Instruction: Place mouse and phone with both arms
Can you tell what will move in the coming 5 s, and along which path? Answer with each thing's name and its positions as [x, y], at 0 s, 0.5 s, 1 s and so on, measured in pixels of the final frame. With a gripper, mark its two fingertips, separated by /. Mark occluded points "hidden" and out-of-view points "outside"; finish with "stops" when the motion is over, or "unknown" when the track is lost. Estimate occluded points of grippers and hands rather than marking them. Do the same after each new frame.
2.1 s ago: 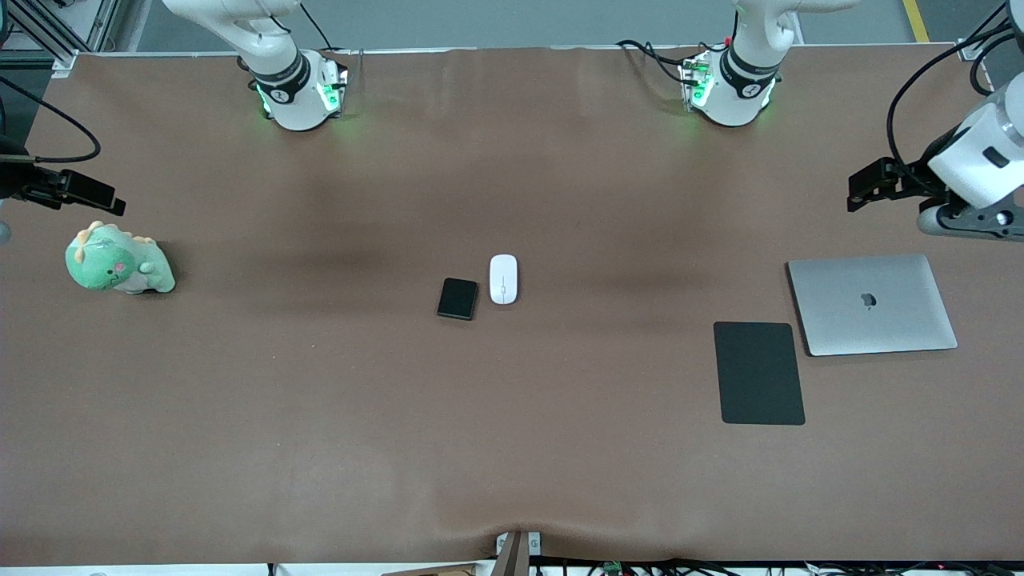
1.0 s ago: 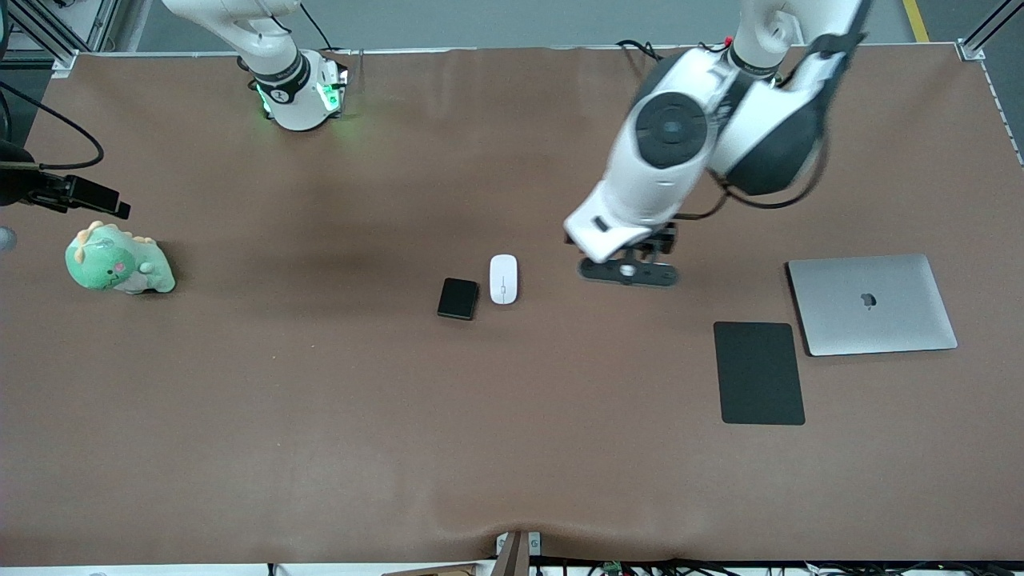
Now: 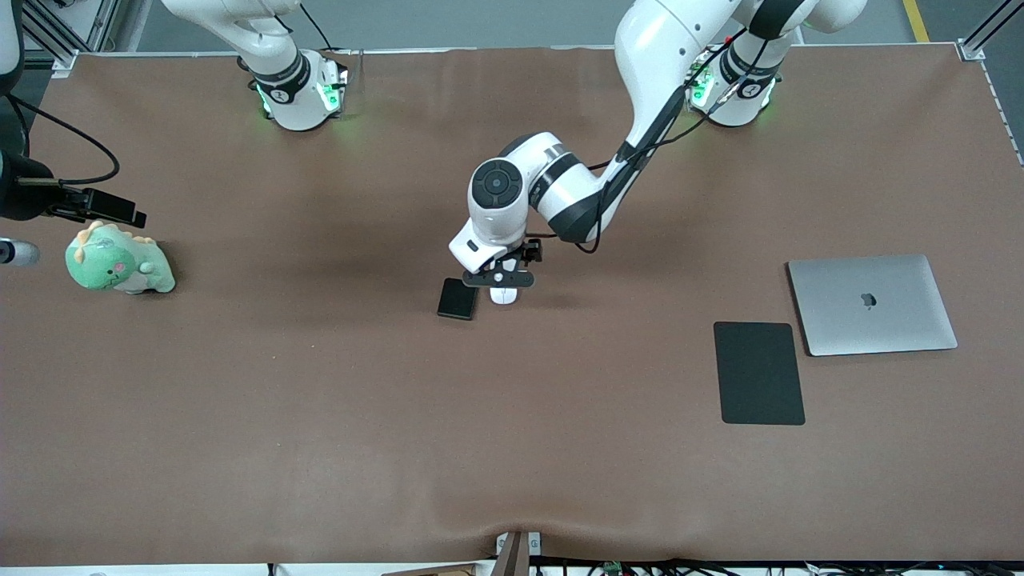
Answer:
white computer mouse: [502, 278] [502, 278] [502, 278] [502, 278] hidden hidden hidden [760, 382] stops
robot's left gripper: [480, 260]/[522, 261] [479, 266]/[519, 267] [481, 271]/[520, 272] [487, 278]/[513, 278] [520, 311]/[549, 309] [636, 358]/[667, 355] [737, 374]/[767, 374] [747, 378]/[775, 380] [740, 375]/[779, 379] [774, 367]/[825, 373] [799, 296]/[860, 304]
robot's right gripper: [88, 216]/[142, 221] [125, 238]/[173, 243] [156, 260]/[201, 265] [225, 255]/[270, 262] [308, 265]/[351, 273] [395, 268]/[436, 277] [424, 282]/[463, 285] [434, 287]/[472, 289] [440, 289]/[477, 291] [437, 294]/[475, 291] [439, 285]/[472, 288]

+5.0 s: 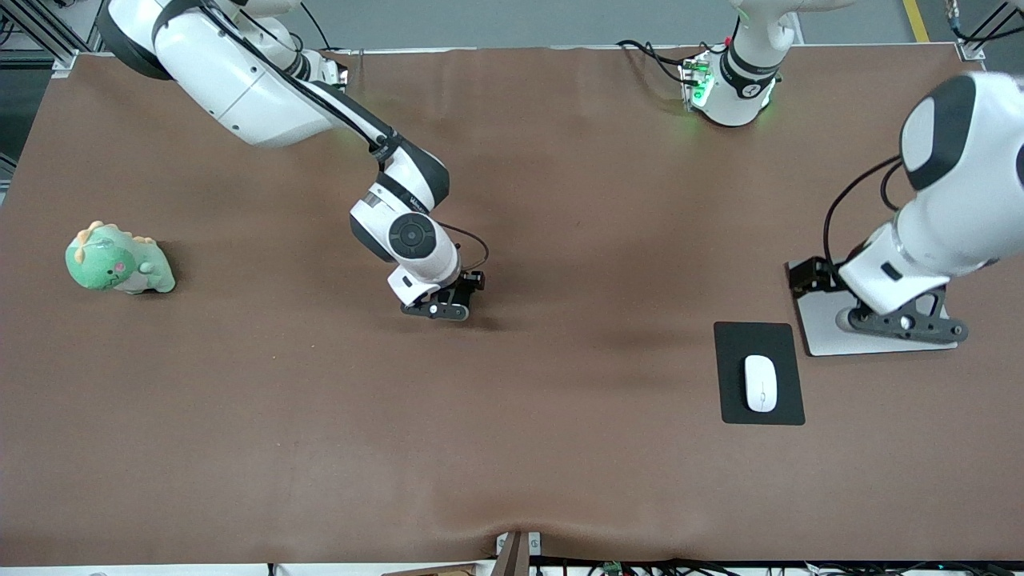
small black phone: [453, 296] [386, 287] [282, 278] [241, 274] stops
robot's left gripper: [799, 295]/[860, 302] [822, 241]/[888, 251] [842, 210]/[909, 221] [845, 201]/[914, 212] stops
robot's right gripper: [439, 285]/[471, 288] [370, 264]/[406, 271] [255, 257]/[294, 259] [211, 266]/[245, 265] [229, 266]/[261, 266] [190, 251]/[233, 248] [91, 284]/[148, 274] [52, 262]/[118, 248] [76, 212]/[132, 204] [47, 191]/[120, 196] [2, 195]/[68, 190]

